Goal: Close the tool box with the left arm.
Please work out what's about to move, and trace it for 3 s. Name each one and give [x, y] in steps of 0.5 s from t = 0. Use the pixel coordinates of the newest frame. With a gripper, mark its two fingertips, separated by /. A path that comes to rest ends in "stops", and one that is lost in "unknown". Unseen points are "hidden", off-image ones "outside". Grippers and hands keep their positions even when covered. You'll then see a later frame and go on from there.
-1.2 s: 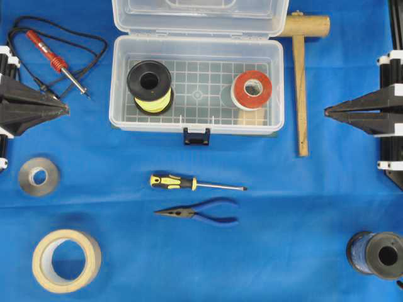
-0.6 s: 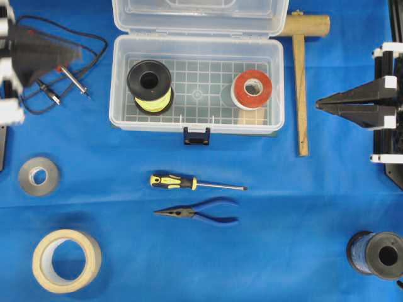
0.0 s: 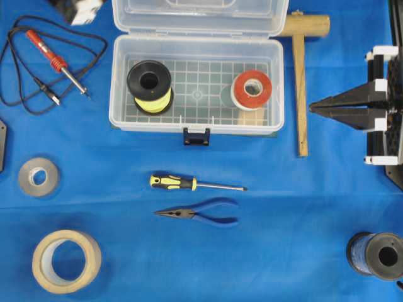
clear plastic tool box: [198, 67] [198, 67] [198, 67] [198, 68] [199, 70] [198, 77] [198, 78]
robot's left gripper: outside outside outside outside [175, 17]/[176, 67] [155, 115]/[141, 162] [128, 121]/[110, 173]
robot's right gripper: [336, 94]/[335, 85] [329, 96]/[328, 88] [323, 92]/[323, 84] stops

